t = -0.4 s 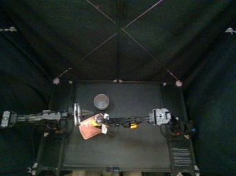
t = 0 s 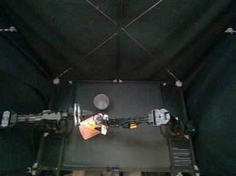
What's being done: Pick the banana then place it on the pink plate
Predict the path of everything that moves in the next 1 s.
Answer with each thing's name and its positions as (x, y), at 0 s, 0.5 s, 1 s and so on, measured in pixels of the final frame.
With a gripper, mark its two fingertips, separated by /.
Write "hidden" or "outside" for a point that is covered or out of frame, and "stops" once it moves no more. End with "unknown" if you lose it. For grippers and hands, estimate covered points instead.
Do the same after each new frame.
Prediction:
yellow banana: (93, 127) (94, 133) (94, 133)
right gripper: (94, 129)/(95, 120) (104, 125)/(106, 118) (119, 116)/(120, 110)

